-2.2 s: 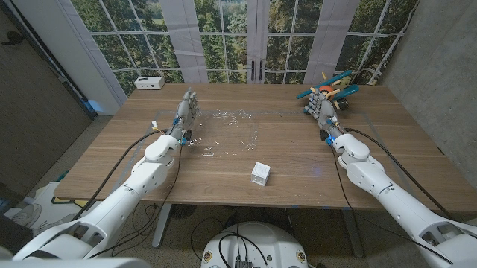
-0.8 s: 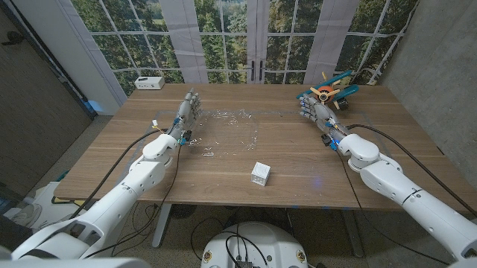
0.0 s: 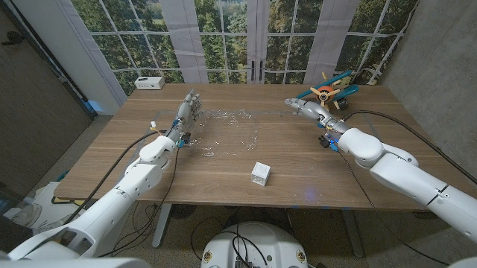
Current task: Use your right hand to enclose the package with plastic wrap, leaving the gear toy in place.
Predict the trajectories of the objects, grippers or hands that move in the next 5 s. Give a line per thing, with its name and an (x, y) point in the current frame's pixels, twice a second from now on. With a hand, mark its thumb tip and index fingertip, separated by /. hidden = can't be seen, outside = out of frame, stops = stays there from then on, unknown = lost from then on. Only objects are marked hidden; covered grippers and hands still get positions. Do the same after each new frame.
right hand: (285, 103)/(285, 100) (277, 105)/(278, 100) (269, 109)/(271, 100) (261, 113)/(264, 101) (255, 119)/(258, 104) (249, 125)/(252, 109) (248, 135)/(251, 117) (248, 145)/(252, 123) (247, 154)/(253, 129) (247, 163)/(254, 136) (246, 170)/(255, 142)

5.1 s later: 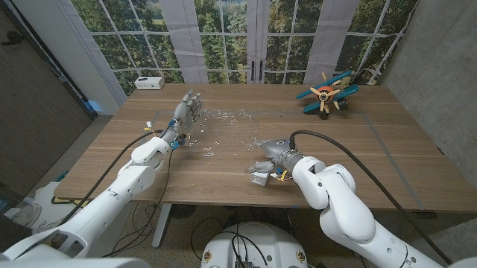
small white cube package: (261, 173) (261, 173) (261, 173) (261, 174) (262, 173) (261, 167) (259, 155) (256, 142) (251, 131) (243, 122) (234, 116)
left hand: (192, 89)/(200, 94) (192, 88)/(200, 92) (192, 87)/(200, 92) (193, 87)/(200, 92) (192, 88)/(200, 93) (190, 89)/(199, 93) (187, 88)/(196, 92) (182, 88)/(191, 92) (177, 89)/(186, 93) (172, 91)/(181, 95) (168, 92)/(176, 96)
right hand: (246, 171)/(255, 144) (248, 176)/(256, 151) (250, 179)/(258, 157) (253, 179)/(261, 161) (255, 178)/(263, 160) (252, 172)/(261, 156) (250, 159)/(260, 143) (247, 145)/(258, 131) (242, 135)/(252, 120) (234, 127)/(245, 111) (225, 121)/(236, 105)

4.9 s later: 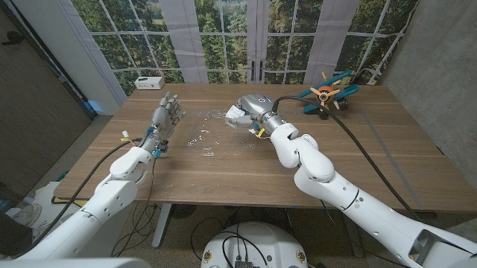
small white cube package: (236, 116) (228, 113) (222, 113) (221, 116) (222, 121) (224, 124) (227, 127) stops
left hand: (168, 92)/(177, 96) (164, 92)/(172, 96) (161, 93)/(168, 97) (159, 94)/(167, 98) (159, 95)/(166, 99) (160, 96)/(166, 100) (160, 96)/(166, 100) (161, 95)/(168, 99) (162, 93)/(169, 98) (164, 92)/(171, 97) (166, 91)/(173, 96)
right hand: (227, 121)/(238, 106) (220, 117)/(230, 103) (215, 116)/(225, 102) (214, 119)/(224, 106) (216, 123)/(224, 110) (220, 125)/(226, 114) (223, 128)/(228, 116) (226, 129)/(229, 116) (225, 128)/(228, 115) (226, 122)/(228, 113) (234, 113)/(238, 106)

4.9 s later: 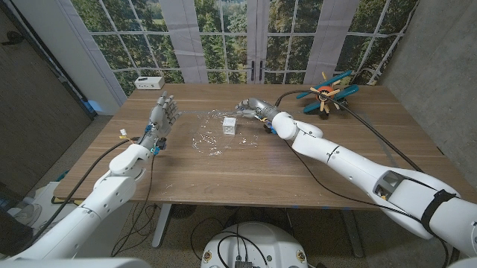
right hand: (232, 114)/(236, 107) (242, 109)/(244, 102) (246, 112)/(247, 106) (248, 114)/(250, 109) (248, 116)/(250, 111) (248, 119)/(250, 112) (248, 119)/(250, 112) (248, 118)/(251, 112) (251, 119)/(253, 113) (251, 118)/(252, 112) (246, 117)/(246, 111)

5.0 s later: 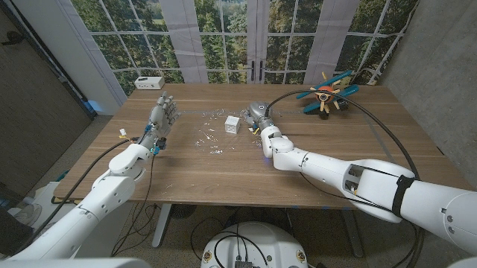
right hand: (246, 118)/(247, 112) (243, 115)/(242, 109) (240, 117)/(239, 110) (236, 120)/(236, 113) (232, 122)/(232, 113) (229, 130)/(229, 118) (231, 138)/(230, 122) (233, 141)/(228, 123) (228, 140)/(225, 120) (225, 134)/(221, 115) (222, 135)/(217, 116)

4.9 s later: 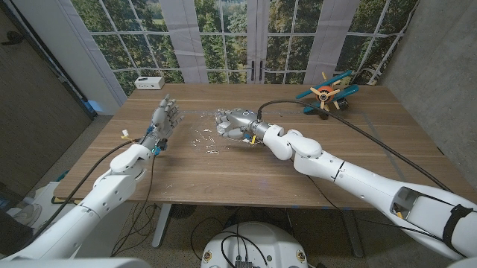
left hand: (168, 94)/(174, 100) (163, 97)/(171, 101) (156, 98)/(163, 102) (148, 99)/(155, 103) (140, 101)/(148, 106) (136, 103)/(144, 108) (135, 102)/(144, 107) (137, 101)/(146, 106) (138, 101)/(147, 106) stops
right hand: (223, 136)/(218, 116) (220, 135)/(215, 118) (210, 138)/(206, 122) (200, 142)/(198, 126) (197, 145)/(195, 130) (196, 149)/(196, 134) (196, 152)/(197, 137) (199, 150)/(201, 135) (206, 144)/(207, 129) (208, 137)/(208, 124) (209, 129)/(207, 120)

